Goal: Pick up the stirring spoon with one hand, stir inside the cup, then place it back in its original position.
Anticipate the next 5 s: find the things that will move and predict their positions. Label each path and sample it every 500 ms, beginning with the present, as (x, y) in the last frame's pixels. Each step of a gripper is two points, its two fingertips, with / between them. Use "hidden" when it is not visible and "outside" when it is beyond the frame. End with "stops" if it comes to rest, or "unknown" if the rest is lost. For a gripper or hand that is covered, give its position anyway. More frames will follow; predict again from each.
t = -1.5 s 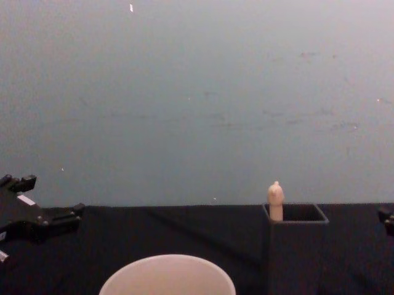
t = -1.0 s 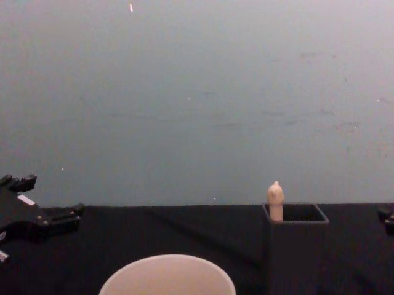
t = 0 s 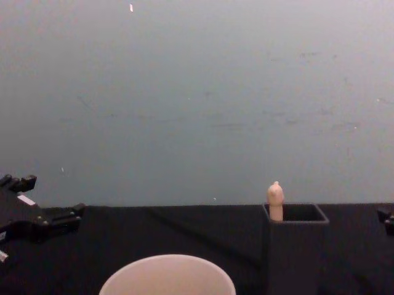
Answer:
spoon with beige bear handle: (276, 243) (276, 243) (276, 243) (276, 243) (276, 243) (276, 243) (276, 243) (276, 243) (276, 243) (277, 241) (286, 222)
robot's right gripper: (384, 214)/outside (382, 212)/outside (366, 208)/outside (315, 226)/(353, 199) (273, 226)/(312, 197) (247, 221)/(285, 193) (241, 216)/(280, 190) (244, 213)/(276, 192) (256, 206)/(268, 198) (260, 205)/(267, 200) (274, 182)/(281, 178)

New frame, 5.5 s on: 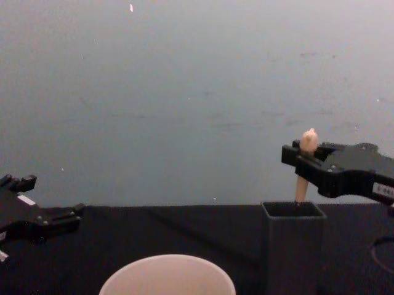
spoon with beige bear handle: (300, 193) (305, 168) (309, 131) (289, 116) (233, 145) (202, 192) (194, 227) (194, 245) (194, 264) (182, 273) (164, 270)
robot's right gripper: (288, 151)/(295, 148) (294, 124)/(301, 121) (300, 86)/(307, 83) (281, 64)/(289, 62) (221, 95)/(229, 92) (188, 144)/(195, 140) (181, 187)/(189, 182) (178, 210)/(186, 205) (180, 219)/(188, 213) (167, 226)/(175, 219) (145, 223)/(154, 217)

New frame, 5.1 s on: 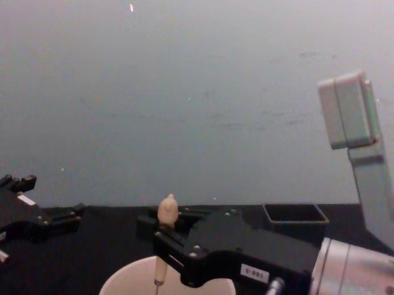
spoon with beige bear handle: (161, 269) (177, 259) (198, 259) (180, 269) (166, 273) (171, 257) (193, 253) (189, 268) (181, 278) (168, 271) (182, 264)
robot's right gripper: (144, 223)/(153, 216) (163, 214)/(171, 208) (183, 213)/(191, 208) (171, 224)/(179, 217) (147, 223)/(156, 217) (154, 210)/(163, 204) (183, 205)/(191, 200) (186, 215)/(194, 209) (162, 229)/(171, 222) (147, 222)/(156, 216) (162, 211)/(170, 205)

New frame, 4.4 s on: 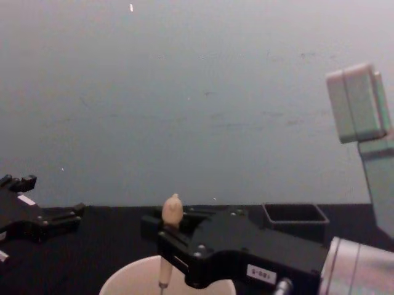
spoon with beige bear handle: (165, 272) (179, 265) (193, 259) (199, 260) (176, 266) (164, 258) (175, 247) (185, 244) (186, 228) (195, 178) (211, 130)
robot's right gripper: (148, 223)/(157, 217) (158, 213)/(166, 208) (182, 210)/(190, 205) (186, 210)/(194, 205) (159, 219)/(168, 213) (145, 211)/(154, 206) (163, 201)/(172, 196) (171, 199)/(179, 194) (170, 186)/(178, 181) (173, 132)/(181, 128) (203, 76)/(211, 74)

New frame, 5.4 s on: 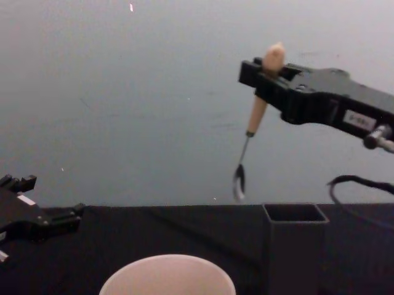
spoon with beige bear handle: (254, 120) (300, 132) (301, 153) (303, 174) (299, 203) (296, 219) (295, 233) (287, 243) (278, 246) stops
robot's right gripper: (249, 70)/(257, 67) (293, 83)/(301, 80) (300, 103)/(308, 100) (294, 130)/(302, 127) (289, 159)/(297, 156) (286, 176)/(294, 173) (286, 177)/(294, 173) (274, 178)/(300, 168) (266, 182)/(310, 165) (281, 147)/(326, 134) (344, 159)/outside

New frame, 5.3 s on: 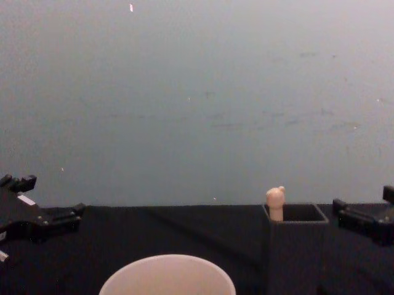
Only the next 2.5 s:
robot's right gripper: (338, 206)/(388, 191) (335, 217)/(384, 202) stops

